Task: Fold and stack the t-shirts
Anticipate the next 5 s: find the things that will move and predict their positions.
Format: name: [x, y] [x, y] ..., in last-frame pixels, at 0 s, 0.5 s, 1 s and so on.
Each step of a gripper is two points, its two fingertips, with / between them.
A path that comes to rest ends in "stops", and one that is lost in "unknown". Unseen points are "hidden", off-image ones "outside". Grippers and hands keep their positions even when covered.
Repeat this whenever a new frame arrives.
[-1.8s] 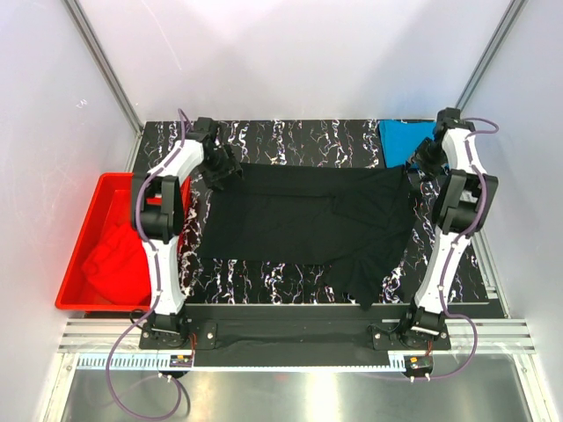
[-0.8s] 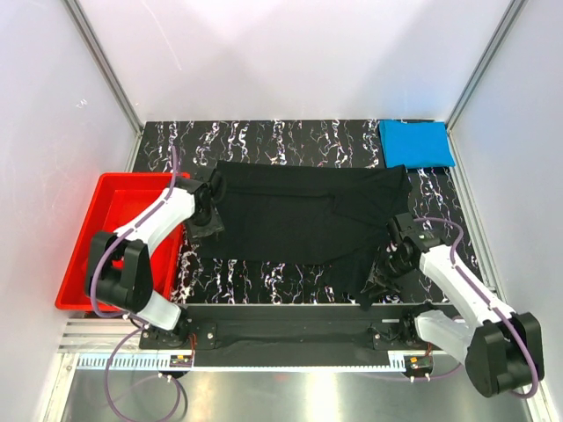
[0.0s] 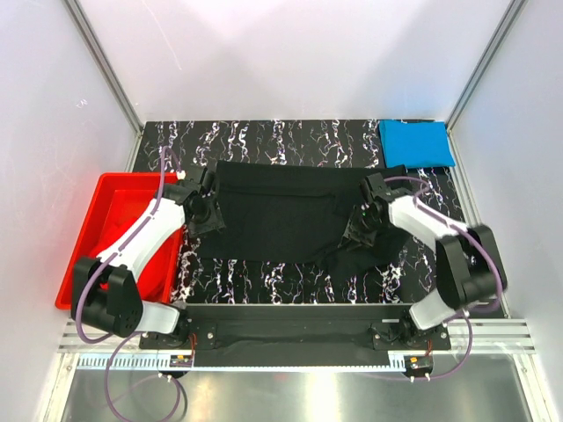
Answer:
black t-shirt: [310, 218] [310, 218] [310, 218] [310, 218] [311, 219] [311, 219] [311, 220] [311, 222] [311, 221] [311, 208] [311, 203]
robot's left gripper: [206, 234]/[220, 230] [207, 234]/[221, 230] [207, 234]/[221, 230] [207, 234]/[221, 230] [199, 233]/[215, 228] [195, 246]/[210, 239] [195, 260]/[207, 253] [200, 253]/[202, 252] [197, 246]/[197, 246] [200, 212]/[200, 212] [208, 188]/[208, 188]
robot's right gripper: [340, 245]/[347, 249] [335, 280]/[348, 285] [336, 288]/[345, 291] [339, 291]/[342, 292] [353, 297]/[353, 297] [367, 287]/[367, 287] [380, 284]/[380, 284] [382, 284]/[382, 284] [381, 267]/[381, 267] [395, 218]/[395, 218] [396, 200]/[396, 200]

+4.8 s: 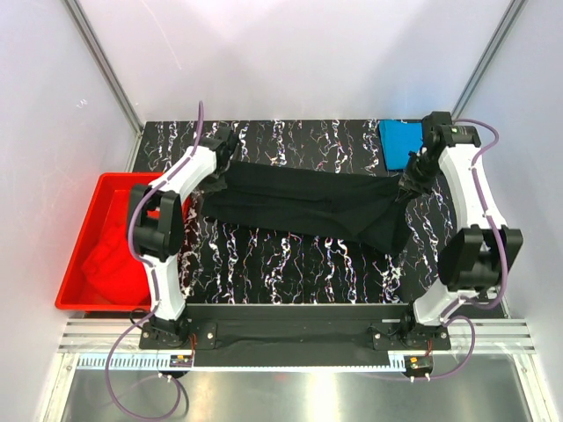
robot's left gripper: [205, 196]/[205, 196] [210, 189]/[210, 189] [211, 183]/[211, 183] [211, 179]/[213, 179] [202, 166]/[216, 163] [218, 185]/[230, 184] [216, 180]/[217, 179] [225, 183]/[225, 183] [222, 175]/[226, 174] [202, 181]/[212, 178] [201, 196]/[209, 193]
robot's right gripper: [399, 200]/[399, 200] [394, 194]/[394, 194] [391, 192]/[391, 192] [390, 183]/[390, 183] [389, 182]/[389, 182] [394, 180]/[395, 180] [395, 170]/[405, 177] [393, 164]/[405, 171] [386, 173]/[397, 180] [373, 186]/[385, 193] [373, 189]/[384, 195]

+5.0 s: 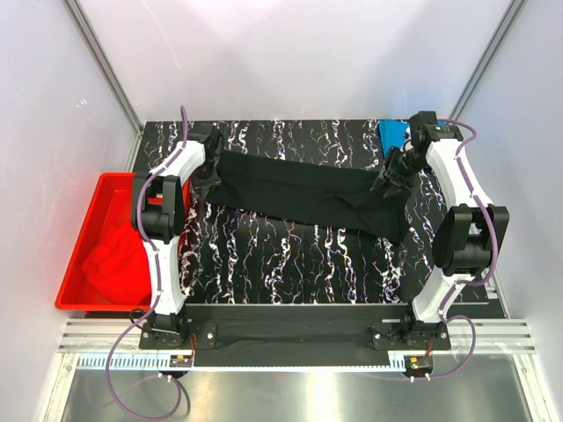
black t-shirt: [311, 194] [311, 194] [311, 194] [312, 199] [313, 204] [313, 205] [313, 205] [313, 205] [313, 205] [319, 203] [320, 202]
robot's left gripper: [201, 196]/[209, 193] [205, 197]/[208, 196] [208, 198]/[208, 198] [208, 205]/[208, 205] [208, 236]/[209, 236] [198, 228]/[212, 225] [195, 231]/[208, 227] [203, 225]/[215, 223] [211, 225]/[222, 223] [207, 222]/[219, 220] [201, 209]/[213, 207]
robot's right gripper: [373, 189]/[384, 195] [373, 191]/[384, 197] [373, 191]/[385, 197] [372, 196]/[383, 202] [369, 204]/[380, 210] [355, 203]/[368, 213] [346, 175]/[356, 186] [367, 190]/[375, 196] [384, 209]/[384, 209] [397, 199]/[399, 201] [357, 177]/[371, 183]

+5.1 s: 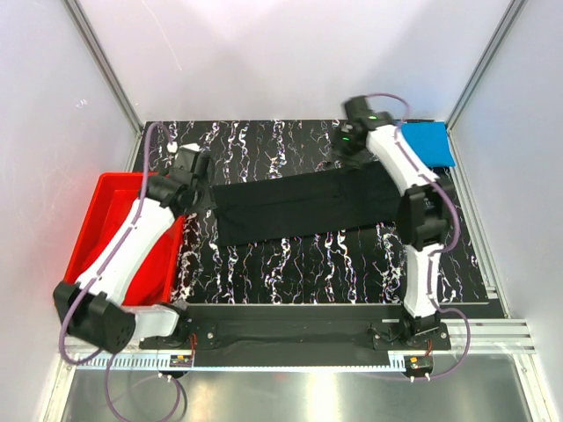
black t-shirt: [320, 202] [319, 203] [318, 211] [315, 233] [315, 238] [310, 237] [296, 229] [287, 218] stops
robot's left gripper: [197, 206]/[209, 204] [183, 216]/[196, 212] [173, 227]/[187, 223] [178, 222]/[192, 219] [180, 220]/[194, 217] [176, 220]/[191, 217] [176, 223]/[191, 219] [180, 241]/[198, 237] [206, 252]/[225, 250] [215, 259]/[233, 257] [218, 264]/[235, 261]
robot's right gripper: [326, 168]/[341, 172] [259, 194]/[272, 197] [246, 209]/[257, 210] [265, 246]/[286, 241] [342, 165]/[366, 179] [351, 195]/[372, 209] [323, 177]/[346, 184] [292, 158]/[315, 157] [306, 169]/[331, 170] [311, 277]/[330, 278] [301, 295]/[313, 299]

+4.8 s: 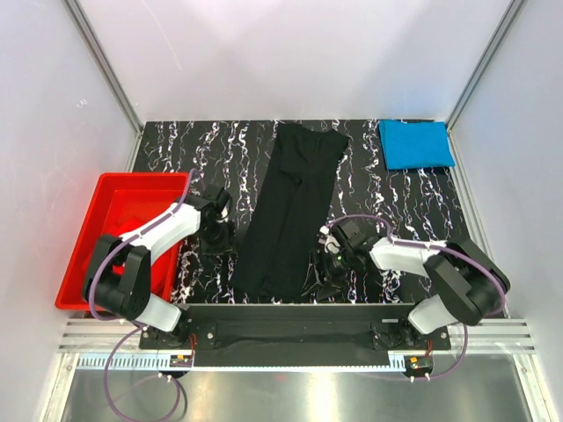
black t-shirt: [287, 215] [287, 215] [293, 216] [300, 224] [302, 224] [302, 224] [302, 224] [302, 224] [304, 220] [305, 204] [304, 192]
robot's left gripper: [218, 263]/[235, 261] [219, 263]/[235, 261] [230, 276]/[246, 273] [245, 294]/[258, 291] [246, 302]/[260, 299] [252, 306]/[255, 305] [246, 308]/[258, 305] [252, 307]/[252, 307] [254, 299]/[254, 299] [274, 228]/[274, 228] [268, 205]/[268, 205]
robot's right gripper: [303, 293]/[317, 297] [301, 296]/[306, 299] [315, 301]/[315, 301] [329, 310]/[329, 310] [332, 307]/[332, 307] [333, 305]/[333, 305] [333, 305]/[333, 305] [334, 307]/[334, 307] [336, 306]/[336, 306] [333, 239]/[333, 239] [336, 203]/[336, 203]

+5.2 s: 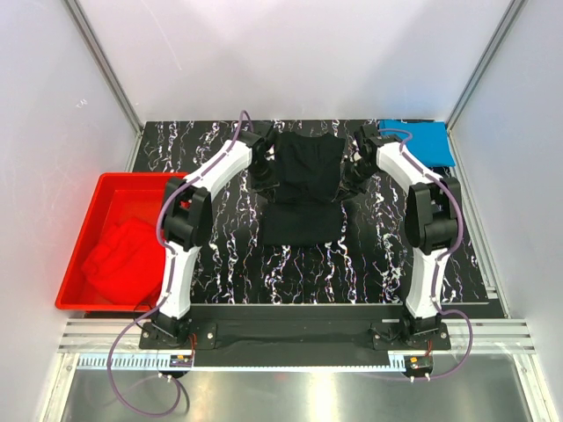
robot's left gripper: [273, 200]/[273, 200] [275, 198]/[275, 198] [275, 187]/[276, 187] [261, 180]/[278, 176] [279, 203]/[282, 202] [272, 222]/[274, 222] [266, 223]/[272, 222] [268, 236]/[272, 234] [258, 254]/[264, 253] [245, 226]/[259, 224] [256, 239]/[264, 237]
robot's right gripper: [335, 201]/[335, 201] [339, 201]/[339, 201] [338, 198]/[339, 198] [342, 191]/[355, 197] [332, 201]/[335, 203] [328, 228]/[328, 229] [333, 226]/[333, 226] [334, 247]/[334, 247] [336, 238]/[343, 242] [334, 215]/[350, 223] [333, 241]/[344, 248]

